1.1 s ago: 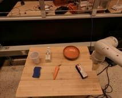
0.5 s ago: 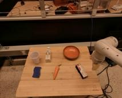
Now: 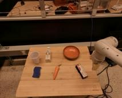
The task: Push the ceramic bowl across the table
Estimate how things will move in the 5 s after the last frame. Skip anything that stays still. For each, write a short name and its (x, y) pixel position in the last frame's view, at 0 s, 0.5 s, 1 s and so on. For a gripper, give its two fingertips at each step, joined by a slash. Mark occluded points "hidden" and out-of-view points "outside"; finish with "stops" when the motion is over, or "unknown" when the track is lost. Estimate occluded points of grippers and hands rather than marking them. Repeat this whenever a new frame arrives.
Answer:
robot's right gripper: (94, 69)/(91, 58) (94, 69)/(91, 58) (91, 65)/(88, 52) (89, 58)/(87, 46) (88, 54)/(86, 44) (86, 50)/(84, 45) (83, 47)/(83, 47) (80, 47)/(80, 46) (79, 49)/(79, 48) (79, 51)/(78, 50) (78, 53)/(78, 52)

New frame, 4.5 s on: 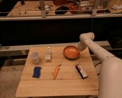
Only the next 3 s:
orange ceramic bowl: (71, 53) (72, 53) (72, 54) (73, 54) (74, 56) (75, 58) (75, 58)
robot's right gripper: (79, 51)/(78, 50) (78, 53)/(78, 52) (75, 56)/(75, 55) (76, 58)/(75, 57) (76, 60)/(75, 59) (77, 63)/(77, 62) (78, 64)/(77, 63)

